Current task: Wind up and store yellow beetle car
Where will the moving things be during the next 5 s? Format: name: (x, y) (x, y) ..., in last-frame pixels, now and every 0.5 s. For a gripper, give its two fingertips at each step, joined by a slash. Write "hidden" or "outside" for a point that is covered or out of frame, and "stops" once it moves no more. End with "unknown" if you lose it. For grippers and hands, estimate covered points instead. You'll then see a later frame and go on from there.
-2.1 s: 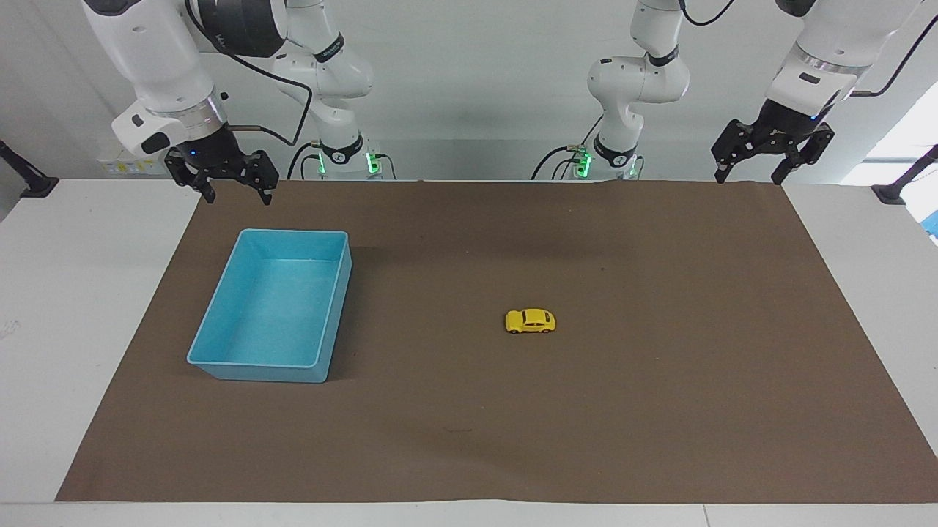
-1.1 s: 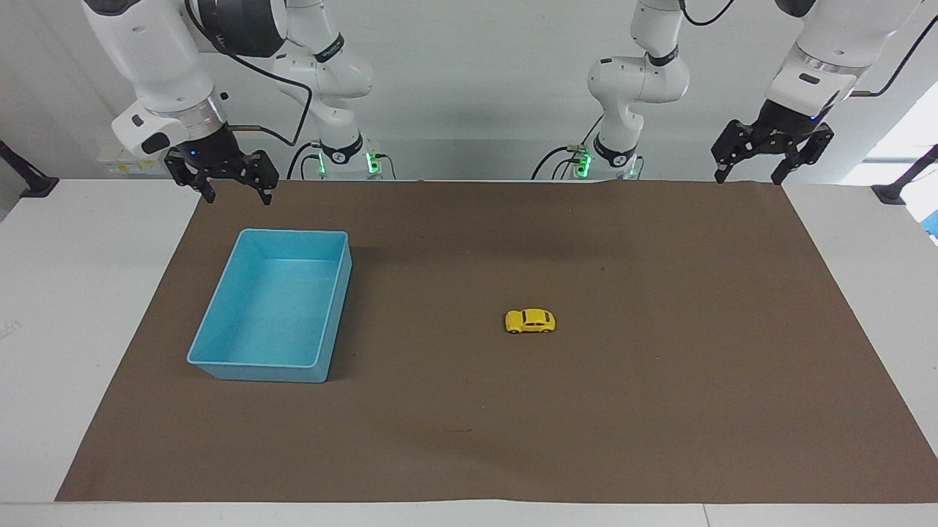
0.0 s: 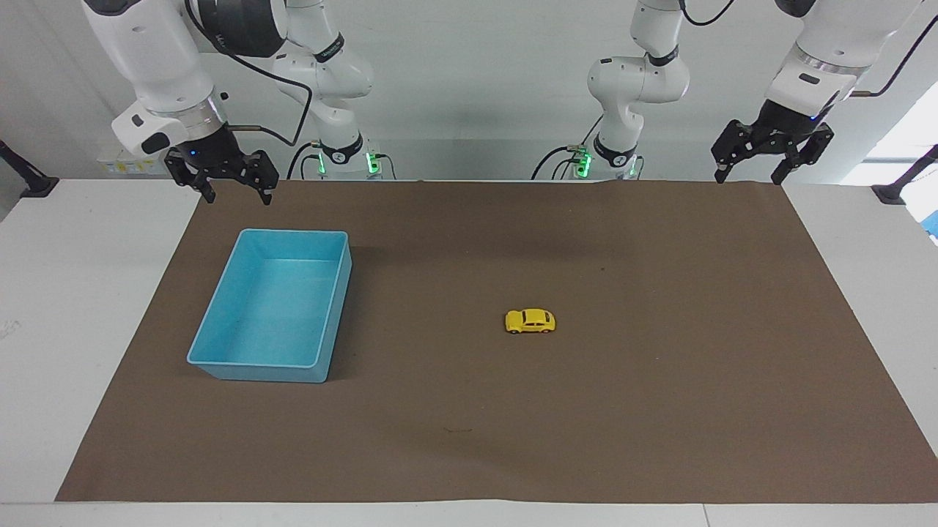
robot's left gripper: (723, 179)/(776, 180) (723, 179)/(776, 180) (723, 179)/(776, 180) (723, 179)/(776, 180) (723, 179)/(776, 180) (723, 180)/(776, 179) (738, 184)/(784, 175) (742, 197)/(771, 175) (729, 216)/(744, 185) (711, 255)/(704, 218) (687, 274)/(672, 236)

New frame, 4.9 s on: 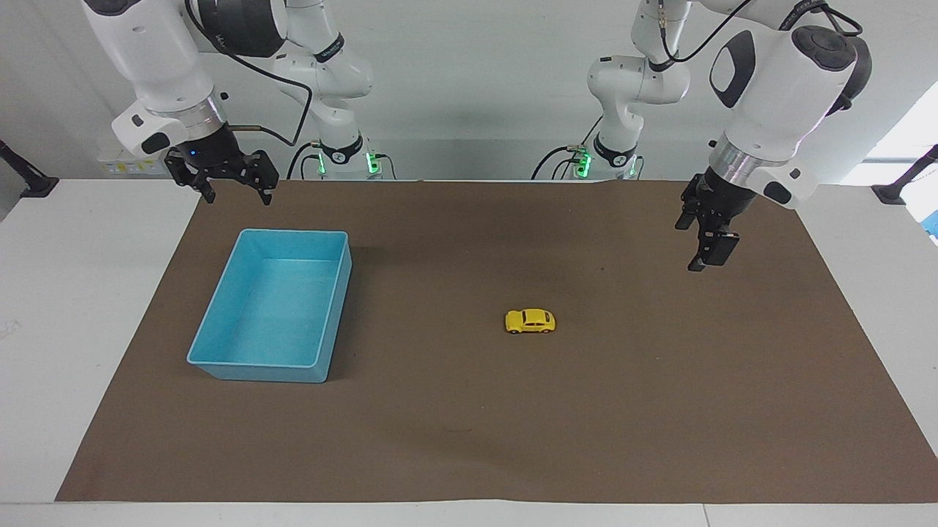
yellow beetle toy car: (531, 321) (531, 321) (531, 321) (531, 321) (531, 321) (531, 321) (528, 319) (535, 318) (556, 318) (580, 317) (589, 316)
robot's left gripper: (696, 268)/(683, 230) (647, 293)/(630, 254) (585, 319)/(569, 281) (550, 331)/(538, 294) (540, 332)/(529, 297) (534, 332)/(525, 306) (531, 328)/(527, 311) (534, 328)/(530, 311) (559, 327)/(554, 311) (587, 327)/(582, 310) (596, 327)/(590, 310)

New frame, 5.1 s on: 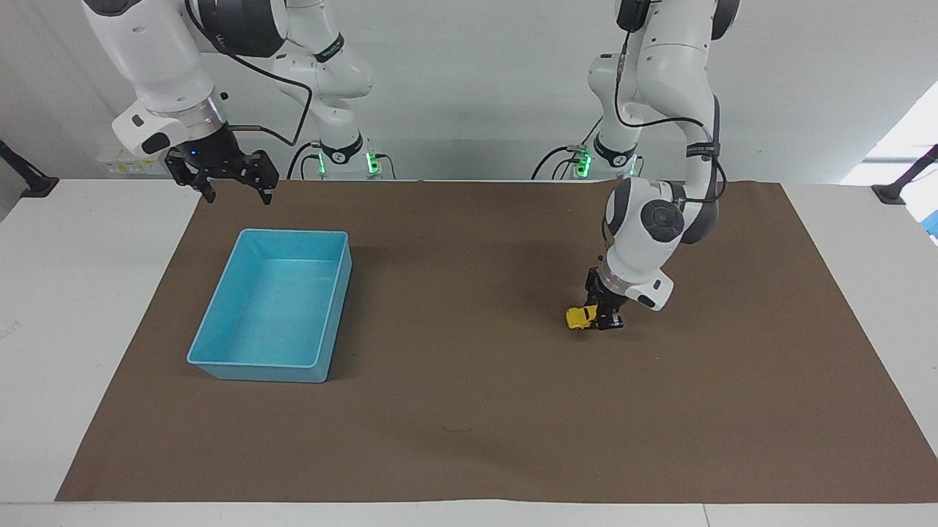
yellow beetle toy car: (591, 316) (591, 318) (509, 324) (364, 340) stops
robot's left gripper: (596, 327)/(590, 310) (612, 334)/(602, 308) (621, 338)/(606, 302) (621, 338)/(606, 302) (624, 340)/(608, 303) (635, 336)/(617, 299) (680, 322)/(656, 285) (708, 297)/(691, 260) (735, 287)/(727, 251) (744, 279)/(750, 248) (738, 261)/(769, 242)
robot's right gripper: (213, 198)/(266, 200) (213, 198)/(266, 200) (213, 198)/(266, 200) (214, 198)/(266, 200) (213, 198)/(265, 200) (229, 196)/(279, 204) (256, 191)/(299, 209) (281, 188)/(311, 214) (327, 208)/(344, 240) (350, 247)/(356, 283) (359, 279)/(362, 316)

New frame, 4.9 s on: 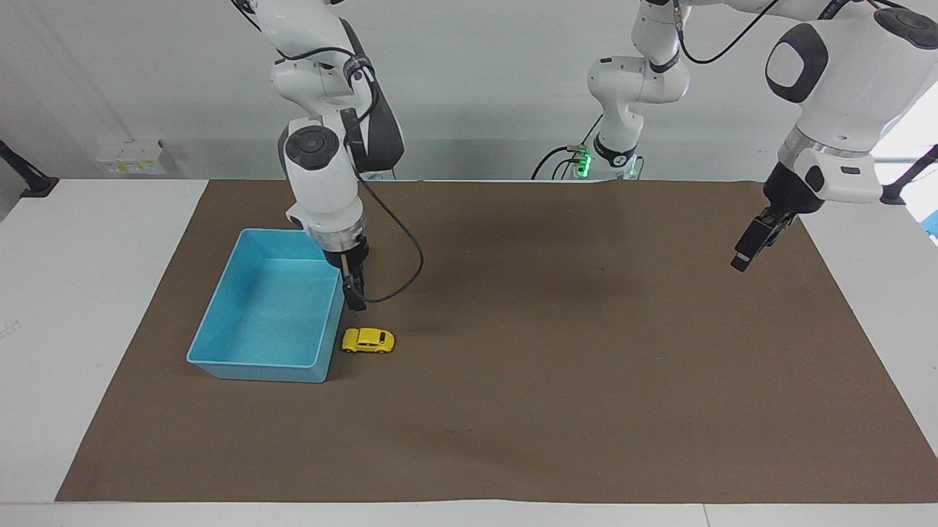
yellow beetle toy car: (368, 340) (368, 340) (368, 340) (368, 340) (370, 334) (368, 315) (362, 291) (355, 278) (340, 279) (310, 282) (269, 284)
robot's left gripper: (741, 266)/(766, 243) (737, 245)/(781, 235) (735, 221)/(785, 216) (730, 215)/(781, 213) (722, 215)/(774, 214) (719, 216)/(770, 215) (719, 216)/(770, 215) (718, 216)/(770, 215) (719, 216)/(771, 215) (729, 216)/(779, 214) (727, 205)/(779, 204)
robot's right gripper: (357, 271)/(360, 307) (366, 303)/(369, 339) (368, 316)/(370, 351) (369, 331)/(369, 349) (373, 327)/(373, 345) (367, 308)/(367, 326) (364, 282)/(365, 300) (355, 269)/(356, 288) (343, 270)/(347, 288) (308, 272)/(318, 289) (265, 274)/(282, 286)

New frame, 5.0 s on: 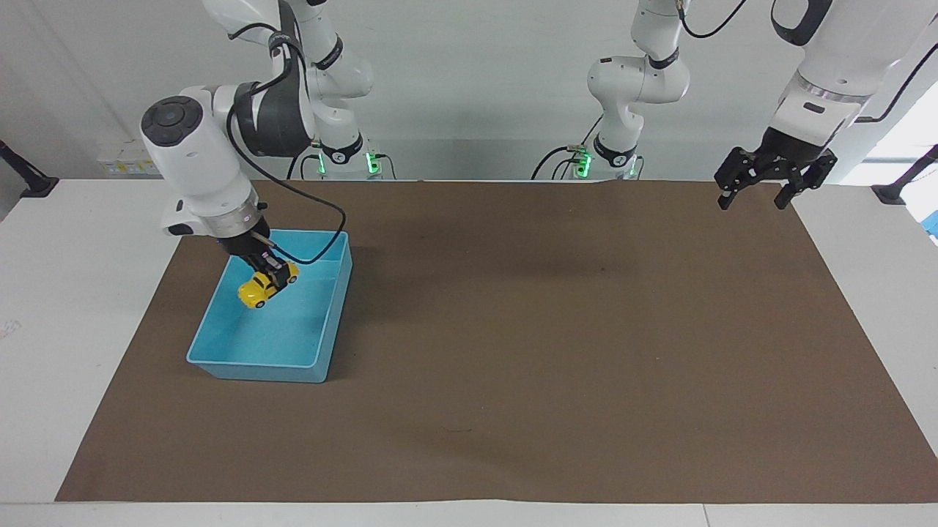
yellow beetle toy car: (268, 284) (239, 287) (232, 284) (241, 287) (254, 296) (267, 296) (278, 307) (283, 312) stops
robot's left gripper: (727, 205)/(779, 204) (726, 204)/(779, 204) (731, 205)/(783, 203) (733, 205)/(785, 203) (733, 205)/(785, 203) (734, 205)/(786, 203) (734, 205)/(786, 203) (744, 205)/(795, 202) stops
robot's right gripper: (265, 274)/(281, 286) (234, 276)/(256, 283) (226, 274)/(249, 275) (234, 277)/(257, 278) (247, 289)/(269, 289) (256, 287)/(278, 287) (273, 302)/(293, 301) (275, 304)/(295, 304) (266, 303)/(305, 303) (244, 300)/(287, 299) (229, 280)/(276, 281)

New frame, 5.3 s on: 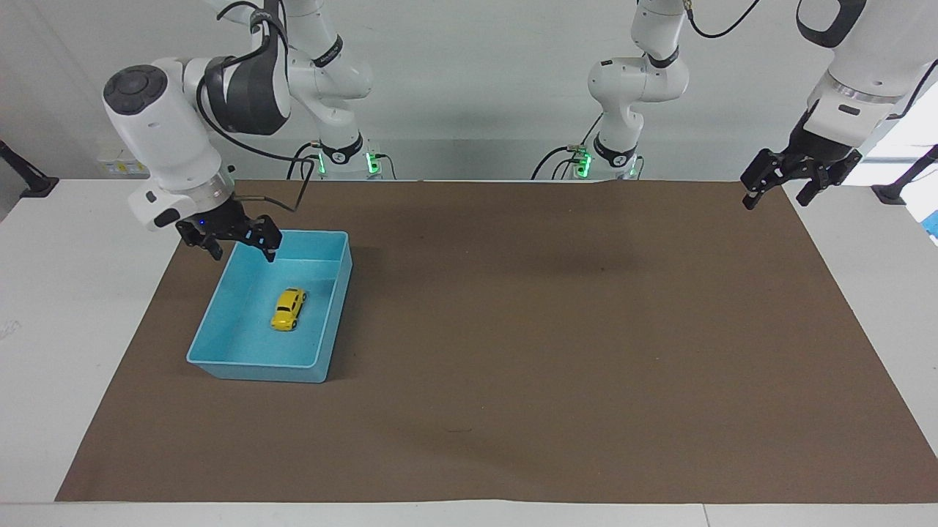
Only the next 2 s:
robot's right gripper: (220, 254)/(269, 257) (215, 205)/(265, 207) (206, 207)/(258, 210) stops

